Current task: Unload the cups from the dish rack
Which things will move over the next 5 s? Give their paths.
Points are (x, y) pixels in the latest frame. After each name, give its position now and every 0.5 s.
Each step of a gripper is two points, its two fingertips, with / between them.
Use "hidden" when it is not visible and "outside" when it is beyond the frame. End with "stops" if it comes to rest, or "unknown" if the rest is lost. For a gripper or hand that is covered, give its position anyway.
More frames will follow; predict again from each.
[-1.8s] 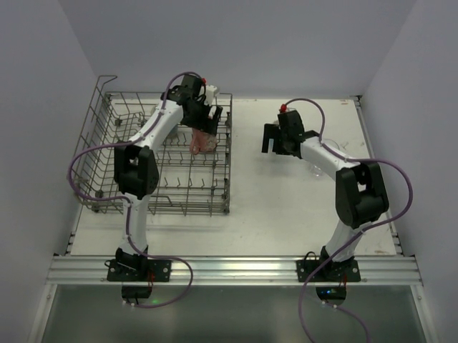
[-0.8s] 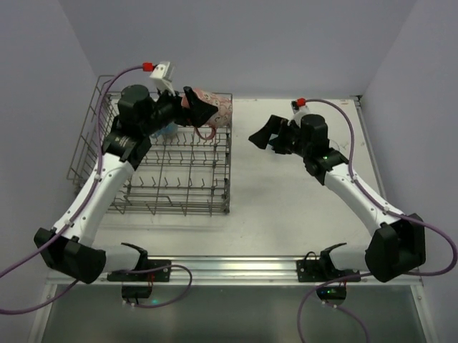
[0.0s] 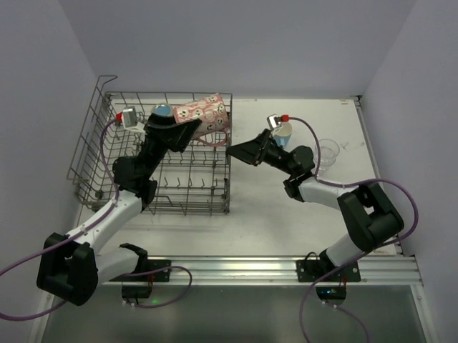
pink patterned mug: (203, 119) (198, 119) (200, 122) (199, 122) (197, 122) (198, 124) (208, 132) (233, 136) (264, 149) (280, 164) (282, 164)
robot's left gripper: (197, 111)/(199, 118) (192, 114)/(193, 118) (196, 119)/(195, 121) (197, 120)/(195, 121) (195, 120)/(194, 121) (198, 121)/(196, 123) (186, 117)/(186, 123) (164, 105)/(174, 105) (148, 107)/(169, 103) (148, 121)/(170, 115) (144, 125)/(167, 118)
robot's right gripper: (228, 148)/(226, 151) (219, 150)/(217, 148) (212, 146)/(209, 140) (205, 145)/(204, 141) (201, 143)/(201, 141) (202, 144)/(202, 142) (210, 151)/(210, 149) (238, 153)/(239, 152) (268, 165)/(272, 165) (280, 179)/(284, 179) (281, 176)/(286, 177)

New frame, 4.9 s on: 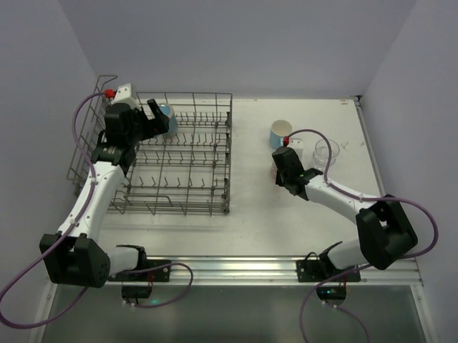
blue butterfly mug with yellow inside: (164, 122) (164, 122) (164, 122) (164, 122) (164, 122) (164, 122) (164, 122) (164, 122) (162, 120) (158, 112) (163, 104)
robot's left gripper: (144, 125)/(168, 118) (143, 128)/(167, 122) (139, 121)/(164, 116) (144, 114)/(168, 116) (155, 100)/(176, 109) (156, 104)/(176, 115) (157, 112)/(176, 121) (158, 115)/(176, 123) (156, 114)/(174, 122) (145, 96)/(167, 104) (150, 91)/(174, 96)
robot's right gripper: (282, 176)/(286, 177) (280, 177)/(284, 177) (271, 175)/(288, 176) (264, 174)/(285, 175) (258, 178)/(278, 176) (252, 183)/(272, 180) (252, 183)/(272, 180) (252, 183)/(272, 180) (252, 183)/(271, 180) (252, 183)/(271, 180) (251, 176)/(270, 173)

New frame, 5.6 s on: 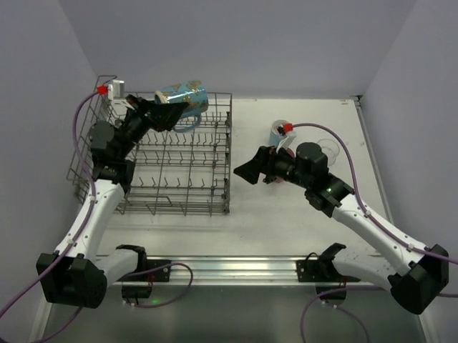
blue butterfly mug with yellow inside: (183, 102) (187, 115) (191, 120) (198, 122) (201, 124) (200, 125) (199, 124) (200, 124) (204, 128) (221, 146) (252, 165)
robot's left gripper: (175, 99)/(186, 101) (187, 114)/(187, 115) (189, 117)/(186, 119) (198, 120)/(195, 121) (202, 122)/(199, 122) (201, 124)/(198, 123) (200, 123)/(197, 123) (200, 123)/(196, 122) (201, 125)/(200, 128) (181, 119)/(185, 127) (177, 116)/(185, 125)
robot's right gripper: (235, 169)/(249, 166) (216, 154)/(222, 148) (208, 154)/(209, 148) (204, 147)/(204, 141) (199, 146)/(199, 143) (198, 146)/(199, 144) (197, 146)/(198, 143) (197, 146)/(197, 144) (202, 149)/(202, 148) (219, 165)/(219, 164) (252, 187)/(254, 186)

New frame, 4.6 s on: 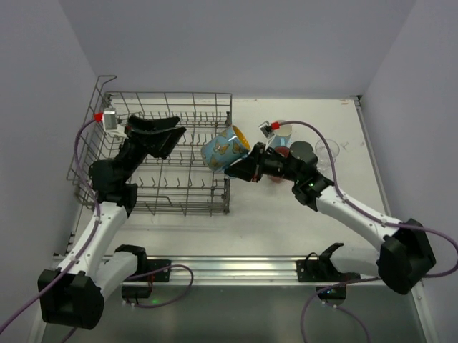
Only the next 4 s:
blue butterfly mug with yellow inside: (225, 150) (259, 168) (269, 190) (279, 193) stops
robot's left gripper: (178, 117)/(184, 126) (177, 116)/(185, 126) (180, 122)/(188, 130) (182, 125)/(190, 133) (182, 126)/(190, 134) (183, 127)/(190, 135) (184, 130)/(192, 137) (185, 131)/(192, 139) (180, 134)/(193, 137)
robot's right gripper: (226, 170)/(227, 169) (258, 189)/(260, 188) (268, 208)/(271, 207) (278, 210)/(282, 210) (277, 212)/(281, 212) (275, 212)/(279, 212) (273, 212)/(278, 213) (262, 213)/(283, 216) (262, 203)/(288, 207)

